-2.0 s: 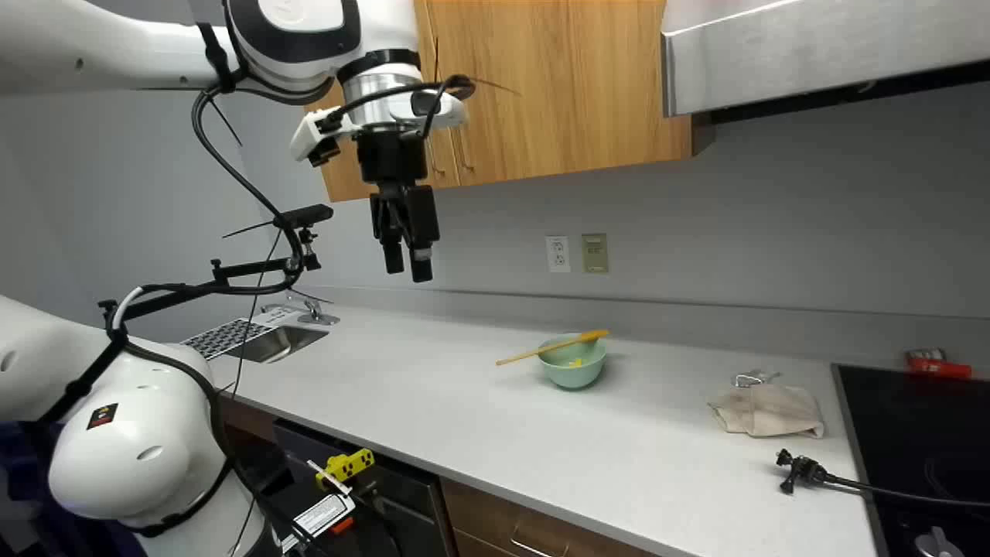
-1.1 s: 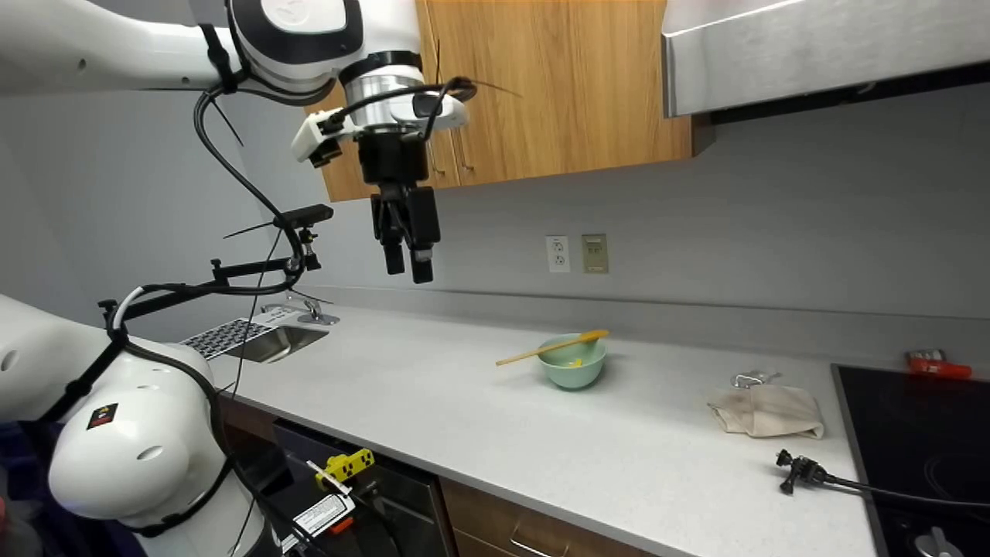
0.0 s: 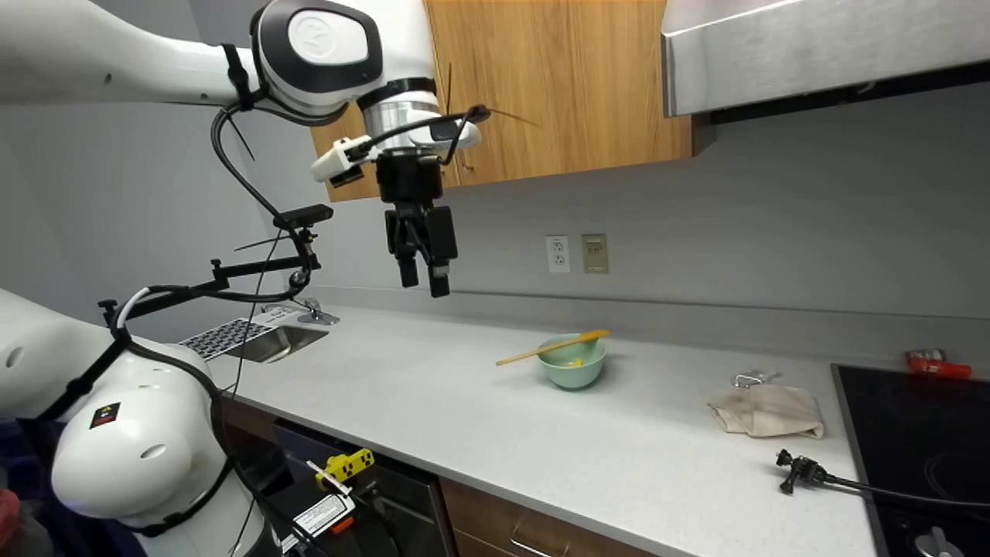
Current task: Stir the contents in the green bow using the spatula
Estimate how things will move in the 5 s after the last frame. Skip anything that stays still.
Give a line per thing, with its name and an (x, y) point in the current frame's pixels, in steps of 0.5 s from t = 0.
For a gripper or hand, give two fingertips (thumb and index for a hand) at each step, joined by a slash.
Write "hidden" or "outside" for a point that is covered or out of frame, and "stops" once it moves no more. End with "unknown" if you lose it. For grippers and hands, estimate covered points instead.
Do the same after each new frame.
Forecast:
human hand: outside outside outside outside (62, 404)/(71, 410) outside outside (73, 388)/(82, 399) (73, 384)/(82, 395) (72, 392)/(81, 404) (70, 398)/(80, 411)
gripper: (442, 294)/(414, 287) (476, 311)/(446, 301) (482, 315)/(452, 304) (483, 315)/(453, 304) (495, 327)/(466, 314) (495, 330)/(468, 316) (489, 330)/(462, 317) (511, 349)/(493, 331) (528, 354)/(515, 336) (524, 354)/(513, 336) (527, 363)/(516, 345)

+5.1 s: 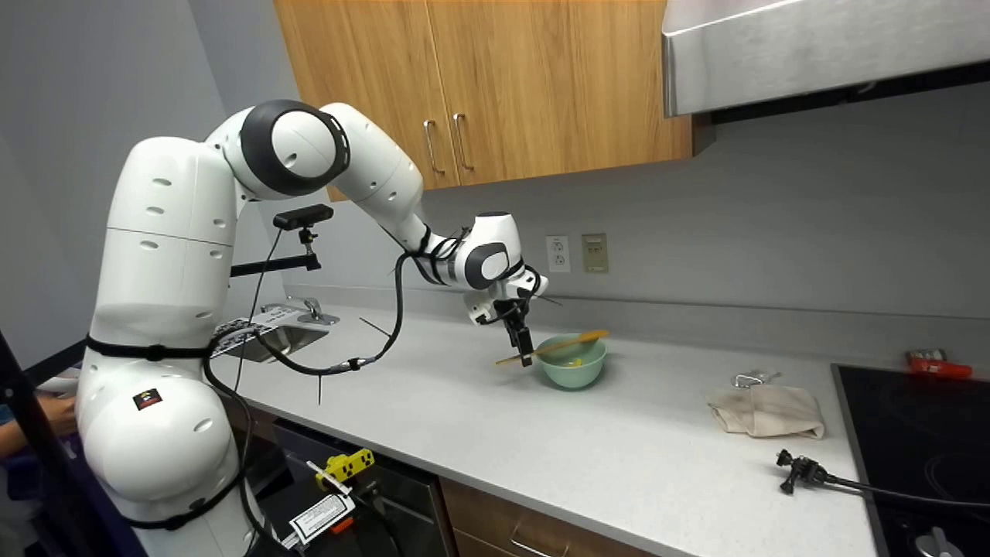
wooden spatula: (562, 345) (562, 345) (562, 345) (554, 343) (546, 332) (544, 331) (544, 341) stops
human hand: (70, 399)/(80, 412) (67, 393)/(78, 407) (67, 389)/(76, 402) (39, 367)/(52, 374) outside (46, 390)/(65, 405) (53, 391)/(71, 410) (63, 400)/(77, 421) outside outside outside
gripper: (527, 364)/(517, 347) (530, 369)/(518, 354) (531, 367)/(526, 362) (525, 366)/(523, 363) (517, 347)/(514, 345) (514, 349)/(511, 347) (514, 360)/(511, 358) (504, 356)/(502, 353) (507, 336)/(506, 332) (515, 345)/(515, 340) (505, 339)/(505, 333)

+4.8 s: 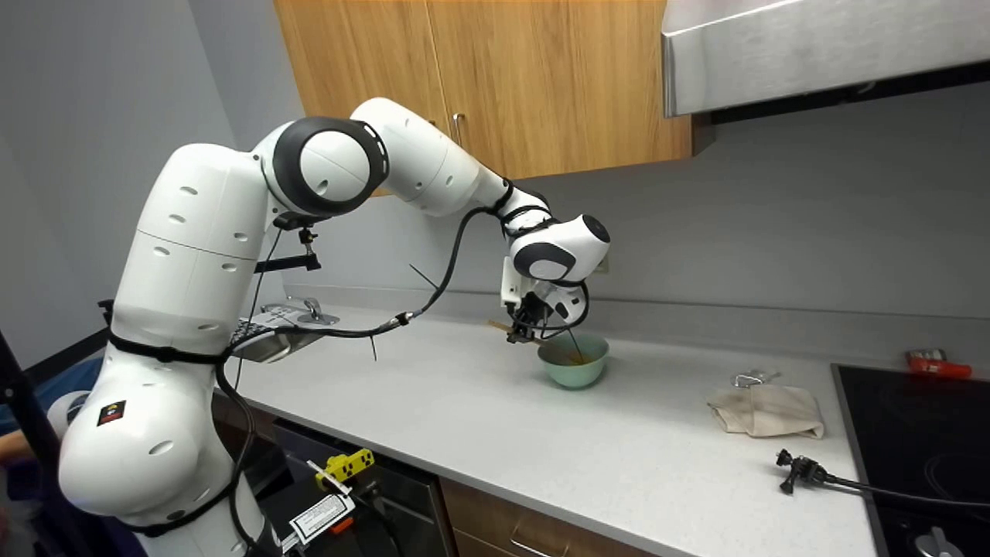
human hand: outside outside outside outside (54, 391)/(71, 412) (56, 411)/(70, 431) (57, 429)/(70, 447) outside (56, 432)/(68, 449) stops

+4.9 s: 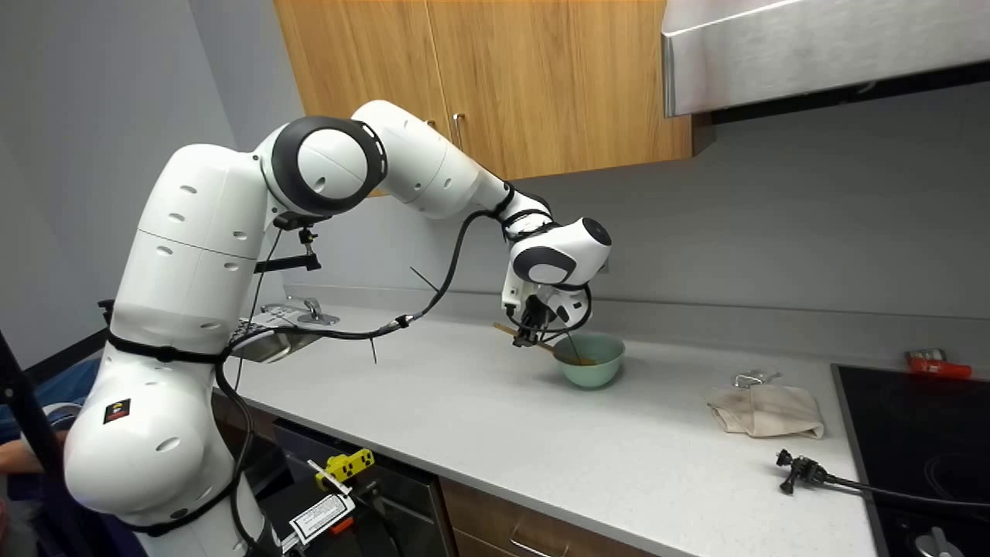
gripper: (517, 347)/(517, 342) (514, 335)/(515, 329) (518, 339)/(520, 334) (526, 346)/(527, 341) (527, 346)/(528, 340) (509, 329)/(510, 323) (518, 331)/(519, 325) (531, 338)/(532, 332) (522, 340)/(523, 334) stops

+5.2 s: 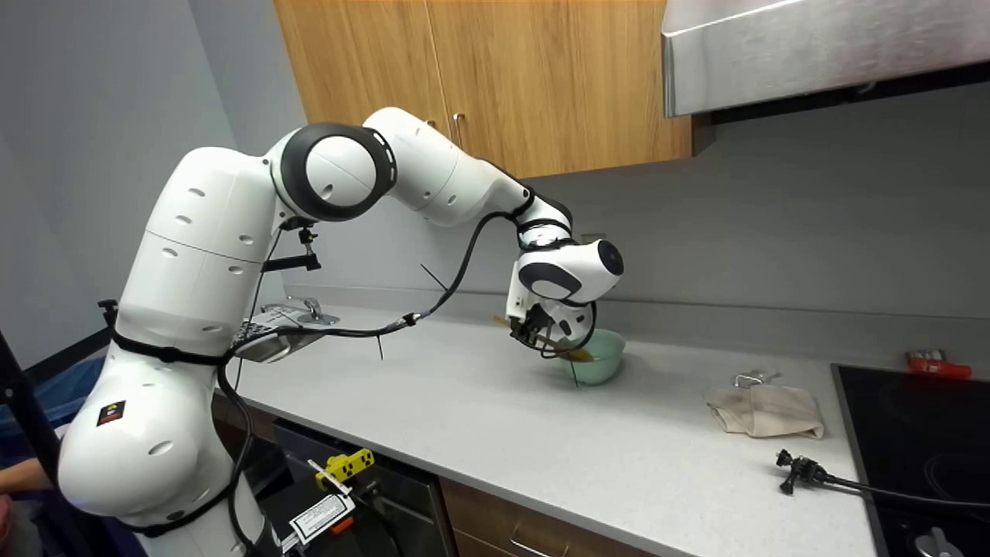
wooden spatula: (551, 340) (555, 343) (567, 344) (568, 342) (560, 337) (567, 341) (572, 347) (567, 343) (572, 339) (574, 331) (568, 317)
green bowl: (589, 357) (591, 357) (596, 357) (599, 356) (600, 356) (602, 356) stops
gripper: (513, 339)/(514, 333) (518, 340)/(519, 335) (532, 345)/(532, 339) (535, 347)/(535, 342) (517, 332)/(518, 327) (530, 341)/(531, 336) (541, 353)/(541, 348) (527, 338)/(528, 333) (532, 333)/(533, 328) (537, 333)/(538, 327) (530, 326)/(530, 321)

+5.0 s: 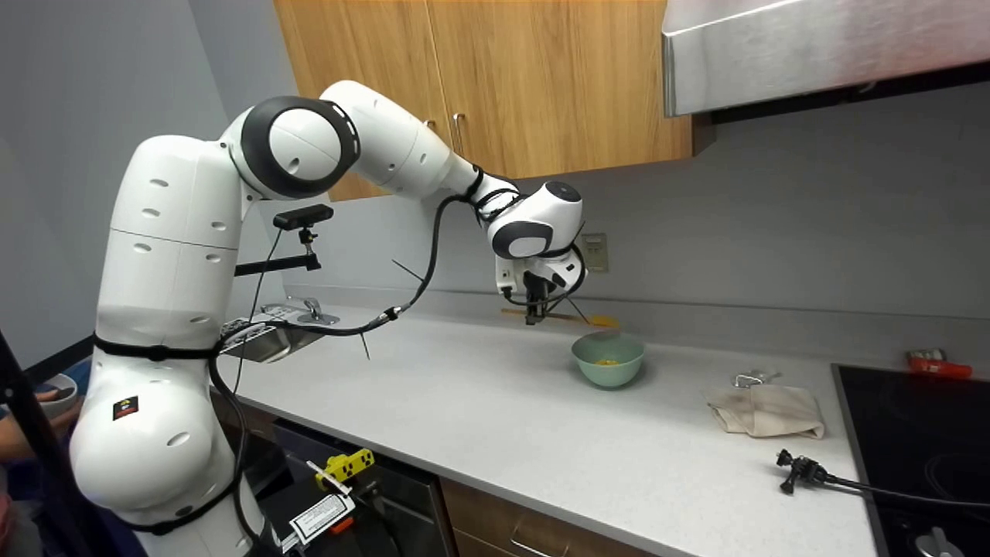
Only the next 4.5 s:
wooden spatula: (568, 317) (589, 321) (613, 330) (615, 344) stops
human hand: (54, 391)/(74, 410) (68, 429)/(77, 443) (63, 436)/(73, 453) (65, 426)/(74, 442) (22, 436)/(31, 449) outside outside outside outside outside
gripper: (530, 326)/(530, 321) (551, 333)/(550, 328) (571, 343)/(570, 337) (574, 352)/(571, 330) (571, 349)/(566, 321) (559, 352)/(554, 323) (550, 357)/(539, 331) (527, 330)/(510, 312) (508, 308)/(490, 293) (505, 306)/(488, 291)

